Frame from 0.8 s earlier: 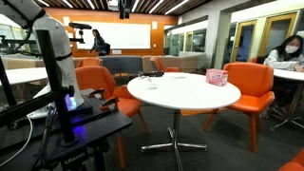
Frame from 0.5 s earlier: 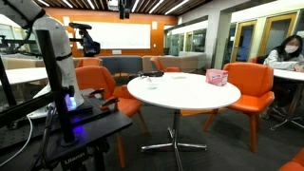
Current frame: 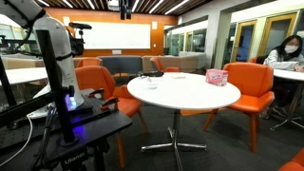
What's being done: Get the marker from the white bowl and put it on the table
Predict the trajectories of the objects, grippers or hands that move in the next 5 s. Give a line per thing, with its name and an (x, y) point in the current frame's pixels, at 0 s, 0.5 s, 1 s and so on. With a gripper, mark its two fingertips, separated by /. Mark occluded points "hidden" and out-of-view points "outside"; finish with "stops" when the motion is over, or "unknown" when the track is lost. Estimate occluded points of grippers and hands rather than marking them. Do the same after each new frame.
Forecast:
gripper: (129, 20)/(124, 20) (146, 31)/(135, 31) (152, 44)/(140, 44) (154, 48)/(141, 49) (153, 49)/(141, 50) (154, 62)/(144, 62) (153, 69)/(146, 69) (153, 74)/(148, 74) (154, 77)/(149, 77) (154, 80)/(149, 80) (153, 81)/(148, 80)

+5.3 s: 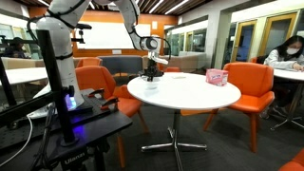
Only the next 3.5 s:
red-capped marker: (151, 82) (151, 81) (152, 72) (160, 66) (170, 75) (173, 80) (174, 85) (175, 89)
gripper: (151, 81)/(149, 81) (151, 81)/(149, 81) (152, 72)/(150, 72) (161, 66)/(158, 66) (172, 73)/(169, 73) (176, 83)/(174, 82) (181, 79)/(172, 79) (175, 66)/(164, 66)

